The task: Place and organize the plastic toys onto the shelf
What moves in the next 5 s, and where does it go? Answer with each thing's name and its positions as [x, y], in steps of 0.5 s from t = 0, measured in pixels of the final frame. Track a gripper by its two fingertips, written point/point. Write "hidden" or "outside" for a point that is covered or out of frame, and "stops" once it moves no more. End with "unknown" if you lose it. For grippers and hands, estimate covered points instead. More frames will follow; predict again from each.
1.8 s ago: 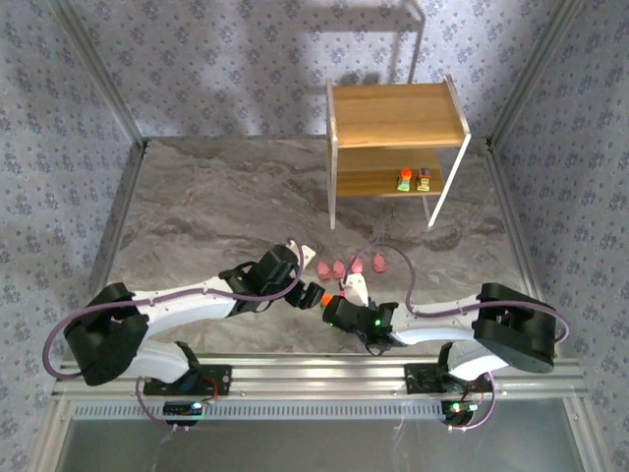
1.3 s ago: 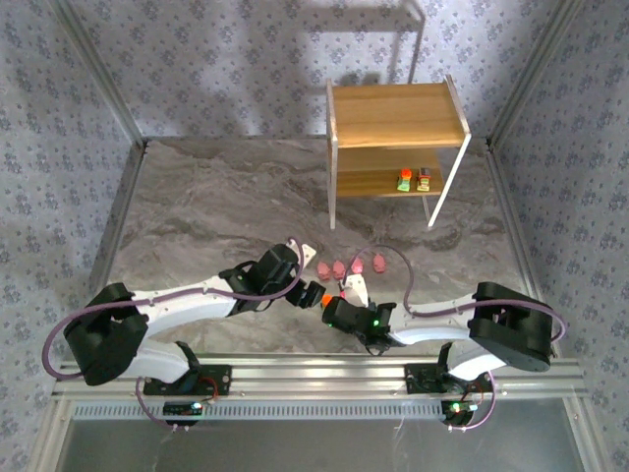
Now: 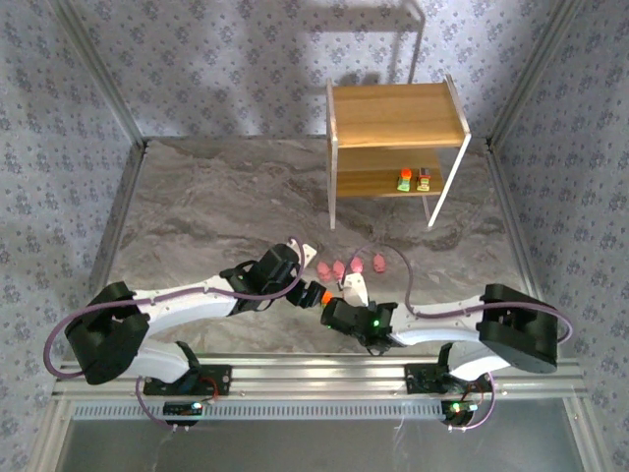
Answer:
robot's right gripper: [344, 305]/[355, 302] [362, 290]/[374, 288] [374, 266]/[385, 267] [376, 234]/[387, 235] [379, 208]/[389, 210] [382, 189]/[392, 191] [378, 186]/[388, 188] stops

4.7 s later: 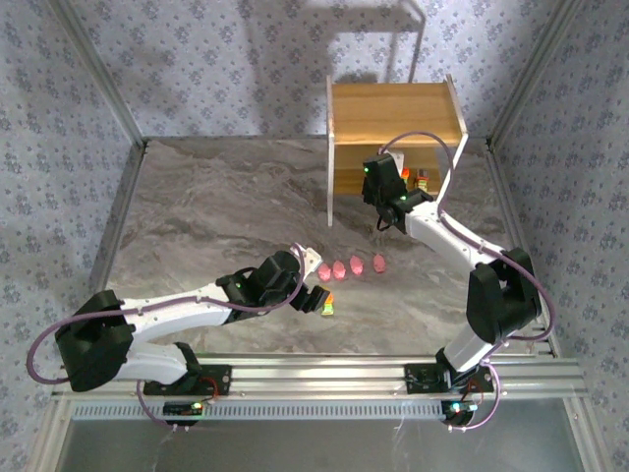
robot's left gripper: [302, 270]/[325, 289] [302, 270]/[325, 289] [302, 270]/[325, 289] [301, 269]/[324, 288] [293, 263]/[317, 280] [284, 264]/[310, 278] stops
robot's right gripper: [376, 183]/[386, 185] [374, 184]/[387, 186] [373, 185]/[389, 187] [375, 200]/[392, 202] [362, 239]/[380, 239] [344, 278]/[362, 276] [327, 300]/[345, 298] [320, 310]/[337, 308] stops

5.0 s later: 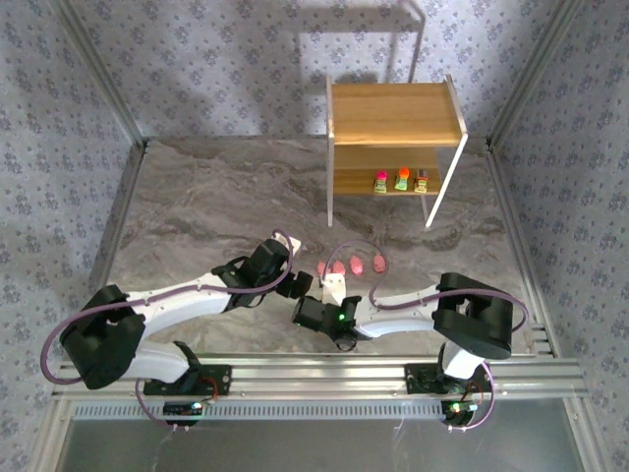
robot's left gripper: [280, 265]/[306, 277] [280, 265]/[306, 277] [287, 264]/[312, 276] [299, 267]/[322, 283] [299, 268]/[322, 285] [298, 266]/[321, 283] stops
robot's right gripper: [322, 307]/[334, 307] [324, 307]/[334, 307] [339, 290]/[349, 290] [356, 262]/[366, 262] [359, 227]/[369, 228] [359, 208]/[369, 209] [355, 195]/[364, 196] [355, 192]/[365, 193] [356, 188]/[366, 190] [356, 186]/[366, 187] [357, 183]/[367, 184]

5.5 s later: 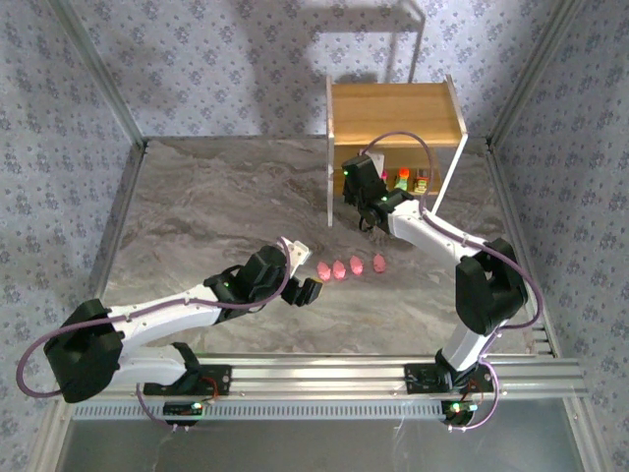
robot's right gripper: [355, 183]/[367, 185] [354, 182]/[367, 184] [357, 185]/[372, 187] [363, 195]/[378, 197] [365, 203]/[380, 205] [370, 214]/[387, 216] [381, 236]/[402, 238] [388, 262]/[410, 264] [379, 272]/[402, 273] [375, 270]/[398, 271] [371, 264]/[392, 265]

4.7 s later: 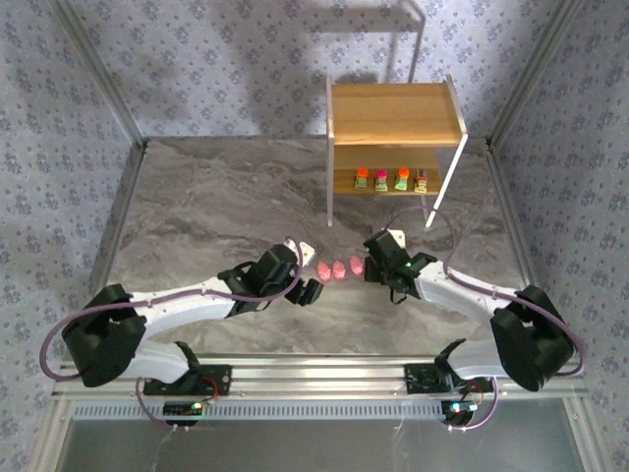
robot's right gripper: [373, 267]/[395, 268] [370, 264]/[390, 265] [372, 263]/[389, 264] [373, 265]/[388, 265] [372, 262]/[387, 263] [374, 263]/[386, 263] [375, 262]/[384, 263] [377, 259]/[387, 260] [386, 248]/[396, 249] [398, 226]/[409, 227] [409, 205]/[421, 205]

